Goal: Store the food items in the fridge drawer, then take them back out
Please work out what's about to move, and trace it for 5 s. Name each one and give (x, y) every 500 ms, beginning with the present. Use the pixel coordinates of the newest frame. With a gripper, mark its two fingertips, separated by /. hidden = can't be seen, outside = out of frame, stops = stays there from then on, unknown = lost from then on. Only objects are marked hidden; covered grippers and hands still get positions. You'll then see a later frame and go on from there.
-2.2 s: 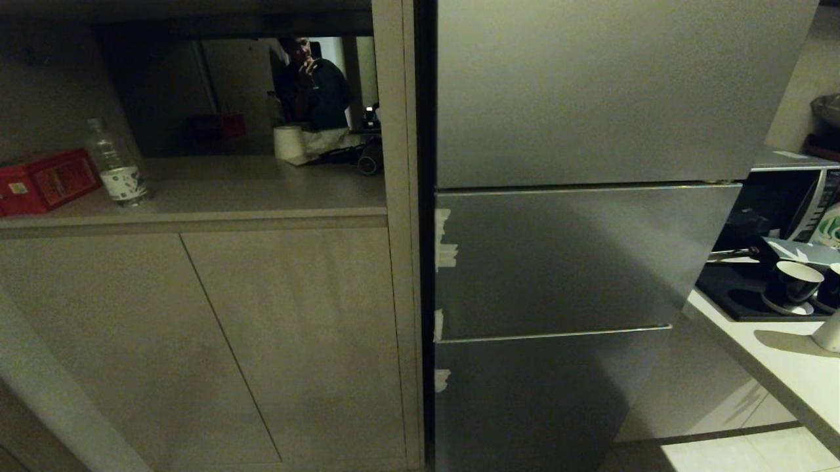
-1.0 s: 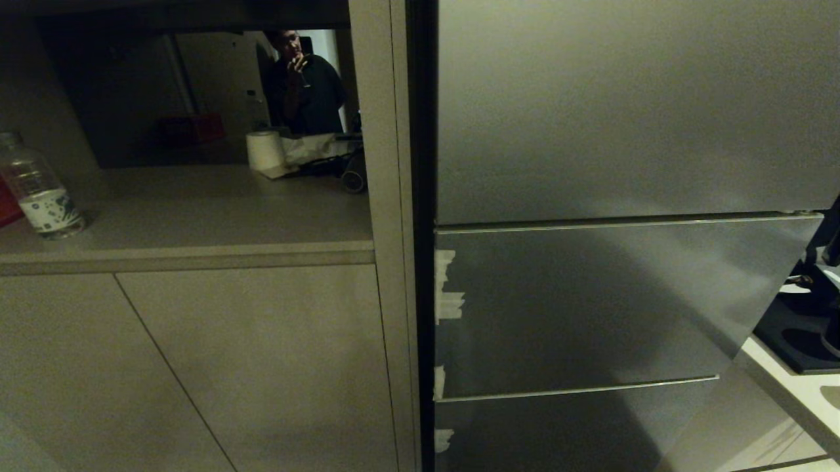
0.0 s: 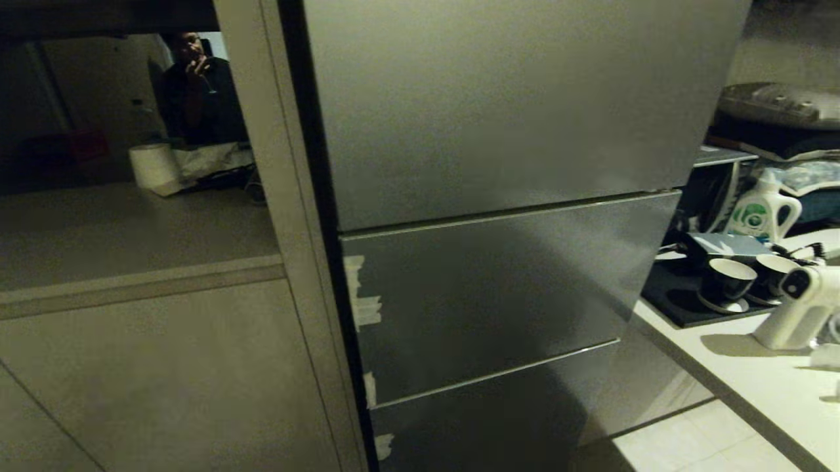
silver middle fridge door: (509, 295) (413, 295) (408, 296) (433, 297) (484, 295) (496, 288) (507, 282) (511, 275) stops
robot's left gripper: outside outside outside outside outside outside outside outside outside (160, 370)/(162, 371) (256, 277)/(258, 278)

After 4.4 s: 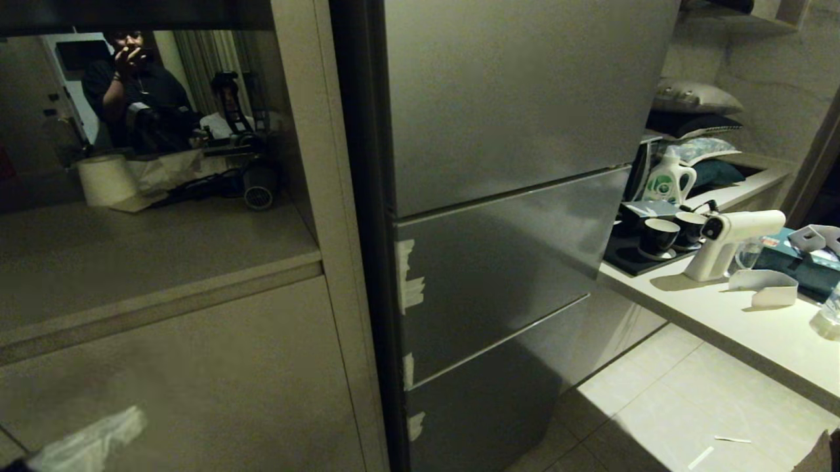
silver middle fridge door: (509, 269) (509, 269) (509, 269) (509, 269) (509, 269) (509, 269) (509, 269) (509, 269) (509, 269) (517, 273) (524, 279)
robot's left gripper: (129, 396)/(132, 396) (245, 292)/(247, 293) (298, 253)/(300, 253) (342, 246)/(344, 246) (364, 239)/(366, 239) (376, 239)/(378, 239) (387, 243)/(389, 243) (393, 247)/(395, 247) (401, 254)/(403, 254) (415, 258)/(416, 258) (432, 263)/(434, 264)

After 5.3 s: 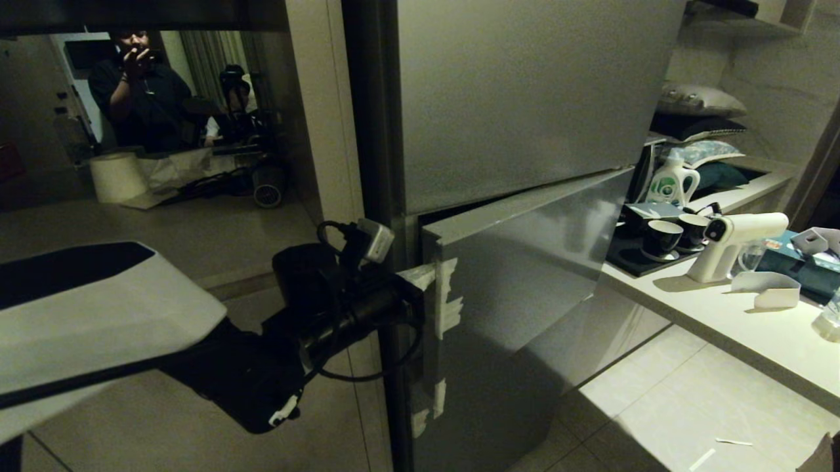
silver middle fridge door: (529, 282) (541, 291) (552, 300) (565, 309) (595, 322) (642, 334) (687, 340) (706, 338) (713, 333) (718, 329) (721, 326)
robot's left gripper: (447, 265)/(449, 266) (457, 283)/(459, 284) (472, 303)/(474, 304) (503, 309)/(505, 311) (555, 323)/(557, 325) (656, 367)/(659, 370) (694, 405)/(698, 409) (622, 292)/(625, 294) (419, 106)/(422, 106) (138, 230)/(141, 230) (61, 451)/(65, 451)
robot's right gripper: outside outside outside outside outside outside outside outside outside outside (822, 340)/(824, 341)

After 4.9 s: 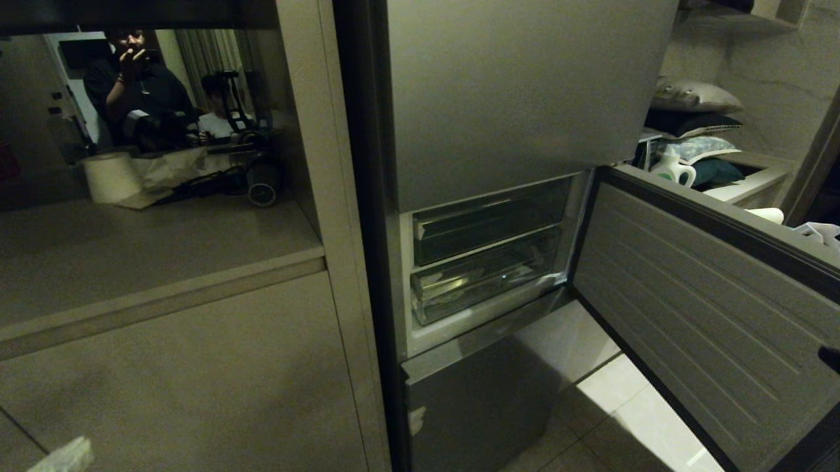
silver middle fridge door: (721, 326) (723, 320) (726, 314) (727, 305) (728, 297) (728, 292) (728, 292) (728, 292) (728, 292) (754, 296) (820, 317)
clear plastic fridge drawer: (486, 277) (486, 277) (486, 277) (486, 277) (486, 277) (486, 277) (486, 277) (486, 277) (486, 277) (507, 277) (570, 283)
robot's left gripper: (68, 425)/(72, 426) outside outside outside outside outside stops
robot's right gripper: (827, 353)/(829, 353) (819, 303)/(821, 303) outside outside outside outside outside outside outside outside outside

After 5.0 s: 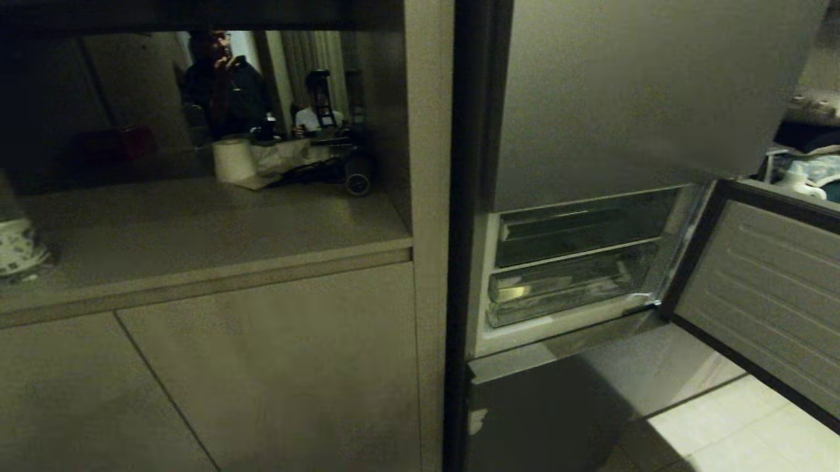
clear plastic fridge drawer: (570, 283) (657, 307) (712, 319) (719, 308) (725, 288) (731, 271) stops
robot's right gripper: outside outside outside outside outside outside outside (776, 328)/(778, 328) (659, 271)/(681, 272) (643, 270)/(687, 269) (639, 275)/(685, 272)

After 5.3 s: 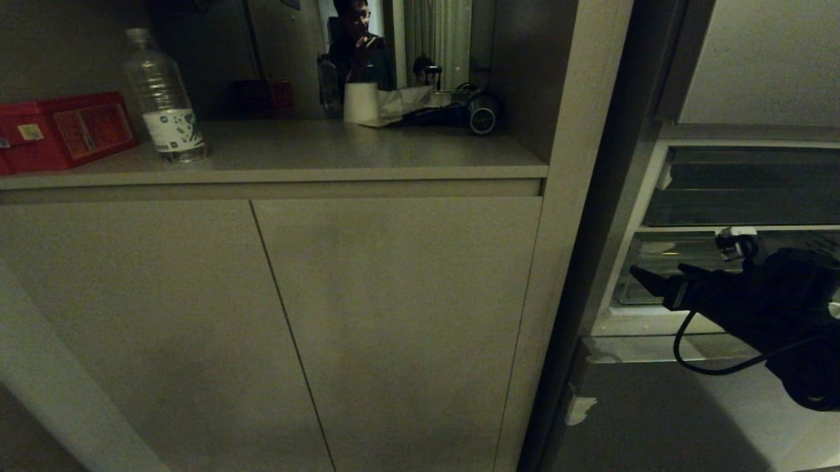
clear plastic fridge drawer: (732, 269) (732, 269) (732, 269) (732, 269) (732, 269) (732, 269) (740, 276) (752, 286) (764, 296) (775, 304) (776, 305)
robot's right gripper: (634, 270)/(682, 267) (626, 266)/(674, 263) (623, 263)/(671, 260) (624, 268)/(671, 265) (623, 266)/(668, 263) (624, 265)/(638, 264) (629, 265)/(630, 265) (642, 279)/(644, 279) (663, 304)/(665, 304) (668, 310)/(681, 309) (665, 318)/(708, 316)

